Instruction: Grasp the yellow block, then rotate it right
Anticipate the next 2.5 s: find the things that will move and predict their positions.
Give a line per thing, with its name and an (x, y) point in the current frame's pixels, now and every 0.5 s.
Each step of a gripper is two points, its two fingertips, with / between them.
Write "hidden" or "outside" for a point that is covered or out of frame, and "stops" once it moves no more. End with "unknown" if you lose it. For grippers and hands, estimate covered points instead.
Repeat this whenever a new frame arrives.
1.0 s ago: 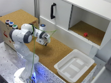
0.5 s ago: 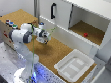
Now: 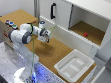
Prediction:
yellow block: hidden (45, 40) (44, 40) (44, 41) (45, 42) (46, 43)
gripper: (47, 39)/(45, 38) (47, 38)/(45, 38) (45, 38)/(44, 37) (45, 39)/(45, 38) (45, 40)/(46, 39) (45, 42)/(47, 41)

